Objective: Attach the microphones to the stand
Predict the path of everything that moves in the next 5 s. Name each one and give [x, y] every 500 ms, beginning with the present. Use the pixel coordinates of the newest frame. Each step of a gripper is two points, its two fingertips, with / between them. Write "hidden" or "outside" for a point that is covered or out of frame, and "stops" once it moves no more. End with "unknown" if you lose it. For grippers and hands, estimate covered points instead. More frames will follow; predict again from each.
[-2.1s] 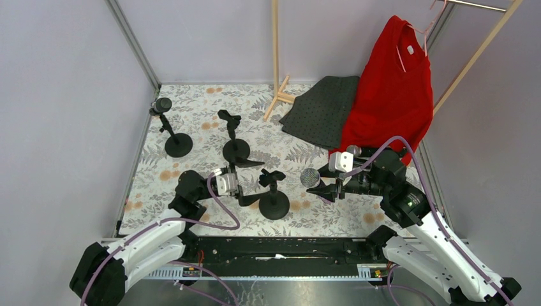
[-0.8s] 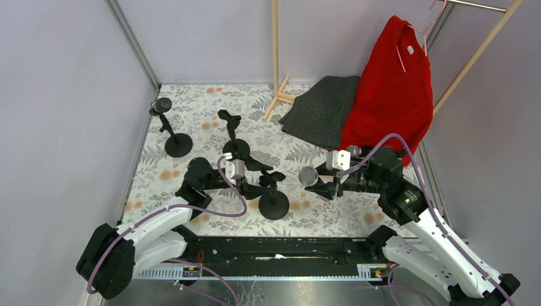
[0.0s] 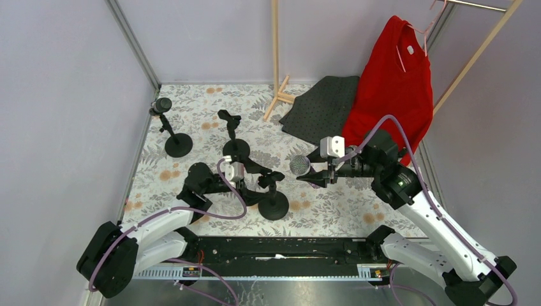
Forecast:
purple glitter microphone: [307, 173] [303, 168] [294, 173] [290, 174] [288, 173] [284, 174] [282, 175] stops
robot's left gripper: [273, 171]/[275, 194] [273, 175]/[274, 189] [273, 176]/[274, 189] [272, 171]/[274, 193] [273, 178]/[274, 187] [273, 178]/[274, 187] [273, 177]/[274, 186] [273, 174]/[274, 190] [273, 179]/[274, 188] [273, 172]/[274, 194] [263, 161]/[273, 185]
robot's right gripper: [296, 177]/[297, 162] [292, 172]/[292, 158] [284, 174]/[284, 159] [278, 179]/[278, 165] [276, 177]/[276, 163] [268, 180]/[268, 166] stops

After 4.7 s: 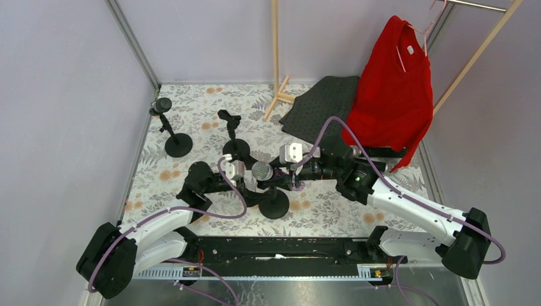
purple glitter microphone: [278, 177] [281, 175] [281, 174] [280, 173] [280, 172] [287, 151] [294, 131] [295, 113] [297, 102] stops
black round-base microphone stand: [274, 195] [274, 195] [274, 195] [274, 195] [275, 195] [281, 179] [287, 162] [288, 145] [289, 135] stops
robot's left gripper: [272, 167]/[275, 194] [258, 164]/[269, 186] [260, 176]/[271, 196] [271, 182]/[283, 202] [282, 179]/[288, 187] [287, 173]/[291, 177] [294, 142]/[299, 145] [294, 119]/[298, 122] [295, 115]/[303, 120] [284, 122]/[299, 133] [286, 153]/[300, 167]
robot's right gripper: [264, 181]/[264, 167] [267, 178]/[269, 164] [268, 177]/[273, 151] [292, 179]/[302, 149] [312, 187]/[321, 164] [318, 186]/[331, 164] [327, 180]/[344, 163] [329, 181]/[348, 164] [333, 176]/[354, 162] [336, 165]/[359, 158] [325, 160]/[349, 149]

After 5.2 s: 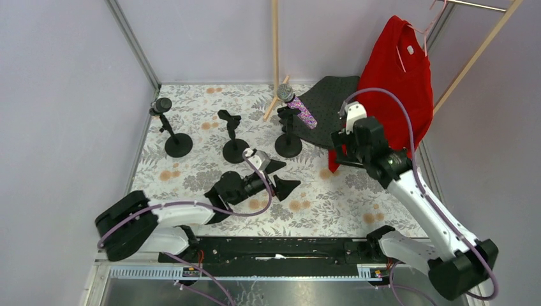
black microphone with silver mesh head: [374, 152] [374, 152] [374, 152] [374, 151] [373, 150] [371, 144] [369, 134] [349, 140] [321, 157] [293, 171] [284, 172]
robot's left gripper: [287, 163]/[300, 180] [266, 165]/[280, 184] [261, 170]/[276, 188] [262, 171]/[277, 189] [262, 171]/[277, 189] [262, 171]/[277, 189] [260, 169]/[275, 187] [267, 167]/[281, 189] [274, 165]/[288, 186] [283, 169]/[294, 194] [287, 175]/[295, 194]
robot's right gripper: [338, 146]/[362, 137] [348, 148]/[361, 133] [358, 154]/[363, 144] [356, 155]/[361, 146] [354, 154]/[360, 142] [351, 151]/[357, 142] [355, 115]/[367, 106] [340, 123]/[351, 117] [328, 142]/[332, 134] [289, 161]/[291, 152] [284, 161]/[285, 151]

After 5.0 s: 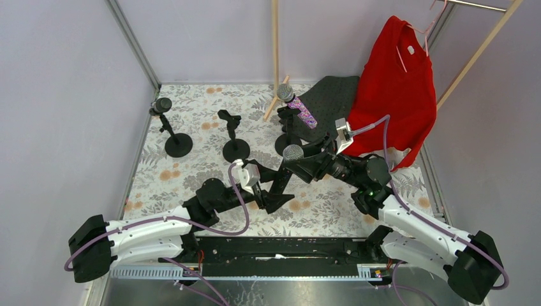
black round-base microphone stand: [234, 139] [234, 139] [234, 139] [234, 139] [234, 139] [234, 139] [234, 139] [234, 139] [238, 138] [244, 139] [260, 174]
black microphone with silver mesh head: [284, 172] [287, 176] [287, 176] [286, 174] [290, 175] [300, 178] [309, 181] [315, 186] [319, 187] [323, 187] [328, 185]
robot's left gripper: [287, 175]/[295, 195] [290, 181]/[294, 191] [291, 183]/[294, 193] [289, 179]/[293, 189] [289, 178]/[293, 188] [269, 165]/[284, 186] [231, 165]/[254, 171] [222, 136]/[243, 138] [236, 126]/[248, 129] [244, 126]/[249, 128] [266, 159]/[269, 164]
robot's right gripper: [283, 161]/[285, 151] [285, 165]/[287, 151] [288, 171]/[292, 151] [282, 172]/[286, 156] [279, 172]/[281, 159] [288, 168]/[291, 159] [302, 174]/[307, 166] [307, 180]/[313, 173] [312, 182]/[318, 174] [315, 182]/[321, 175] [320, 180]/[327, 172]

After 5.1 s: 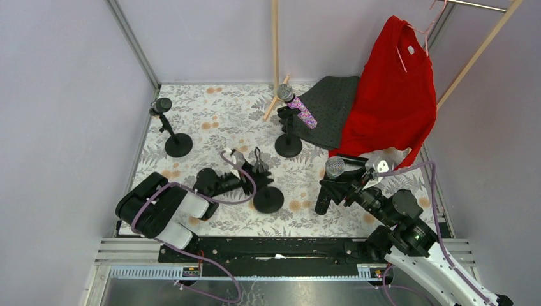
black round-base microphone stand: [265, 185] [270, 202] [273, 208] [273, 207] [272, 206] [271, 205] [273, 198] [278, 201] stops
robot's left gripper: [272, 173]/[274, 178] [284, 193]/[283, 202] [280, 180]/[282, 204] [270, 184]/[283, 206] [275, 192]/[287, 203] [276, 190]/[282, 194] [282, 184]/[285, 189] [295, 194]/[294, 201] [290, 183]/[290, 203] [273, 185]/[279, 210] [258, 173]/[270, 195]

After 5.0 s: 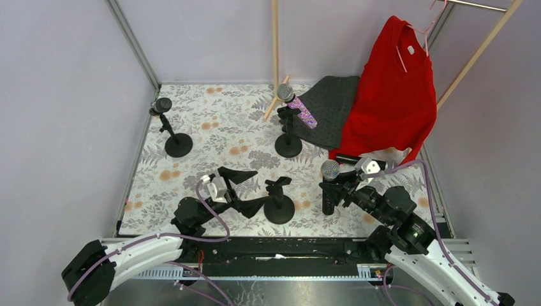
black microphone with silver mesh head: [329, 187] [323, 181] [317, 175] [308, 174] [303, 175] [300, 176] [298, 175] [296, 174] [293, 174] [290, 174] [287, 175]
robot's left gripper: [258, 173]/[270, 196] [265, 178]/[275, 202] [268, 174]/[278, 199] [272, 174]/[280, 199] [275, 179]/[280, 197] [276, 181]/[280, 194] [273, 175]/[281, 198] [276, 183]/[279, 192] stops
robot's right gripper: [320, 182]/[327, 174] [316, 182]/[324, 173] [307, 176]/[313, 165] [296, 175]/[300, 161] [291, 178]/[294, 164] [288, 182]/[289, 168] [288, 181]/[289, 167] [286, 179]/[287, 165] [285, 180]/[285, 166] [280, 180]/[280, 167] [277, 182]/[277, 169]

